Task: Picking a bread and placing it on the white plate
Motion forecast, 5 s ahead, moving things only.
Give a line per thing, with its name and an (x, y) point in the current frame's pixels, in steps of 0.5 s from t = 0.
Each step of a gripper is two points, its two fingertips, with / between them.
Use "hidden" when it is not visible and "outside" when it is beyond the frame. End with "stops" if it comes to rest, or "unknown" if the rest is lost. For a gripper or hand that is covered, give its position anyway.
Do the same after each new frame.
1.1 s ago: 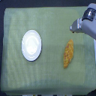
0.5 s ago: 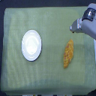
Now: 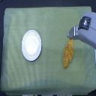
golden bread loaf: (69, 54) (69, 54) (69, 54) (69, 54) (69, 54) (69, 54) (68, 54) (68, 53) (68, 52) (68, 50) (67, 47)
gray robot gripper: (71, 39)/(82, 40) (68, 46)/(79, 48) (66, 50)/(77, 52) (65, 52)/(75, 53) (64, 52)/(75, 54) (65, 53)/(75, 54) (65, 53)/(74, 54) (65, 52)/(73, 53) (66, 51)/(72, 52) (65, 49)/(72, 50) (64, 46)/(71, 47)

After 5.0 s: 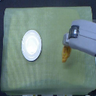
golden bread loaf: (67, 47) (58, 37) (40, 36) (31, 41) (28, 42) (28, 42) (29, 42) (31, 40) stops
gray robot gripper: (64, 46)/(71, 47) (55, 36)/(61, 37) (37, 34)/(44, 35) (28, 40)/(35, 40) (25, 41)/(32, 41) (25, 41)/(32, 42) (25, 42)/(33, 42) (22, 41)/(35, 41) (22, 39)/(35, 40) (24, 32)/(36, 33) (34, 31)/(46, 32)

